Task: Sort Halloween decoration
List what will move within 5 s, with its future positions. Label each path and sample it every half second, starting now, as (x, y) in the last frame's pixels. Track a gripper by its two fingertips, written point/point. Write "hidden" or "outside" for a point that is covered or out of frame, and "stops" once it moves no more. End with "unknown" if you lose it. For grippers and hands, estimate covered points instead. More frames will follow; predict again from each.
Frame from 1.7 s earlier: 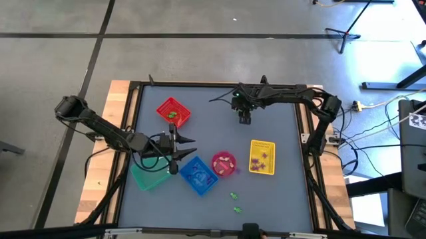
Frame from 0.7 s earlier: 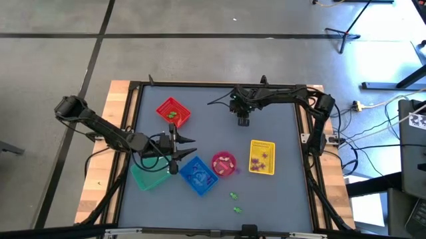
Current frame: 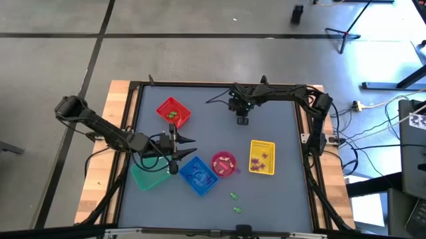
green toy figure: hidden (215, 118) (202, 128) (195, 135) (193, 131) (192, 131) (191, 136) stops
robot's left gripper: (196, 142)/(197, 149) (197, 140)/(197, 147) (198, 133)/(199, 140) (197, 131)/(199, 140) (193, 135)/(194, 144) (191, 131)/(194, 139) (191, 132)/(194, 140) (191, 137)/(193, 146) (191, 135)/(193, 143) (191, 137)/(193, 142) (192, 139)/(192, 140)
robot's right gripper: (236, 114)/(236, 112) (219, 120)/(219, 118) (203, 130)/(202, 128) (196, 137)/(195, 134) (194, 134)/(194, 132) (193, 133)/(193, 131) (191, 141)/(190, 138) stops

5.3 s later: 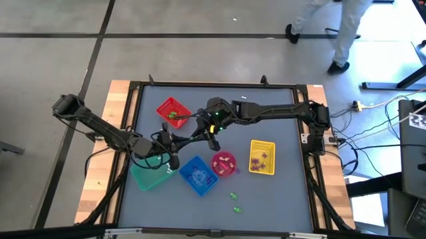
green toy figure: (190, 139) (190, 139) (192, 137) (184, 119) hidden hidden hidden hidden hidden hidden hidden
robot's left gripper: (192, 139)/(192, 140) (192, 139)/(192, 139) (191, 138)/(191, 138) (185, 121)/(185, 121) (174, 114)/(174, 114) (171, 110)/(174, 113) stops
robot's right gripper: (192, 141)/(191, 138) (192, 141)/(191, 138) (193, 138)/(191, 129) (196, 129)/(195, 121) (196, 128)/(196, 119) (201, 123)/(202, 114) (227, 105)/(230, 98) (243, 98)/(246, 92) (244, 100)/(248, 95) stops

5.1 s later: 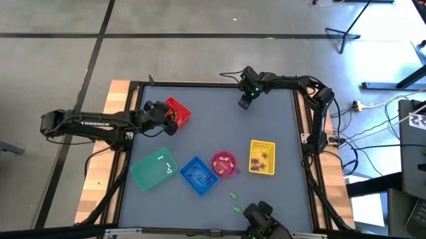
small white bone: hidden hidden hidden hidden hidden (216, 131) (208, 137) (197, 145) (191, 148) stops
robot's left gripper: (171, 110)/(174, 113) (171, 110)/(174, 113) (171, 110)/(174, 113) (171, 110)/(174, 113) (171, 110)/(174, 113) (177, 117)/(179, 120) (191, 132)/(191, 137) (191, 141)/(191, 147) (190, 146)/(189, 152) (191, 143)/(190, 150) (191, 143)/(190, 147)
robot's right gripper: (243, 100)/(245, 97) (243, 101)/(245, 98) (243, 100)/(244, 98) (243, 99)/(244, 98) (235, 105)/(235, 105) (223, 124)/(223, 123) (207, 140)/(207, 140) (198, 149)/(198, 148) (193, 148)/(192, 147) stops

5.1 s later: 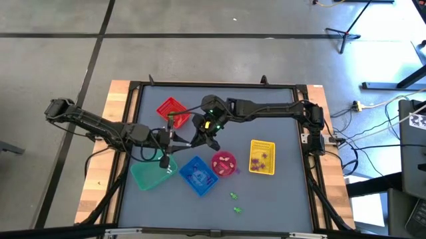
small white bone: (189, 145) (189, 145) (189, 145) (189, 145) (187, 144) hidden (164, 165) stops
robot's left gripper: (191, 144)/(190, 147) (190, 145)/(190, 146) (190, 145)/(190, 146) (190, 145)/(190, 145) (184, 146)/(184, 146) (160, 164)/(160, 164) (161, 160)/(160, 164) stops
robot's right gripper: (191, 147)/(191, 146) (191, 147)/(191, 146) (191, 147)/(191, 146) (191, 147)/(189, 142) (193, 145)/(191, 140) (197, 169)/(195, 163) (214, 185)/(213, 177) (225, 195)/(227, 188) (231, 197)/(235, 190) stops

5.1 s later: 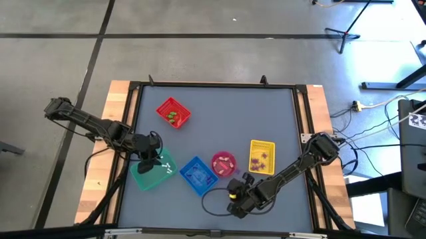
robot's left gripper: (161, 160)/(161, 164) (161, 160)/(161, 164) (161, 160)/(161, 164) (161, 160)/(161, 164) (163, 158)/(163, 163) (163, 157)/(163, 162) (164, 157)/(164, 162) (164, 157)/(164, 162) (172, 158)/(171, 163) (170, 164)/(168, 169) (168, 166)/(167, 171)
robot's right gripper: (231, 195)/(232, 191) (230, 195)/(231, 194) (221, 201)/(222, 200) (192, 165)/(192, 163) (171, 118)/(171, 117) (173, 111)/(174, 109) (171, 119)/(173, 113) (178, 153)/(177, 145) (217, 197)/(217, 188) (242, 224)/(243, 216) (242, 216)/(243, 208)

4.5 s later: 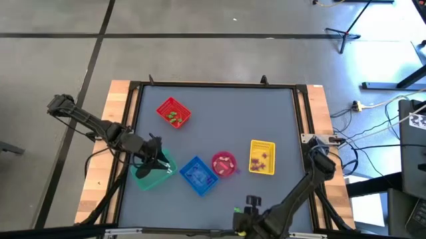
robot's right gripper: (242, 224)/(243, 216) (242, 216)/(243, 208) (239, 213)/(241, 206) (239, 215)/(241, 207) (238, 215)/(240, 207) (239, 212)/(239, 211) (239, 212)/(240, 211) (241, 217)/(242, 210) (243, 217)/(244, 211) (237, 216)/(239, 209) (235, 214)/(237, 208)

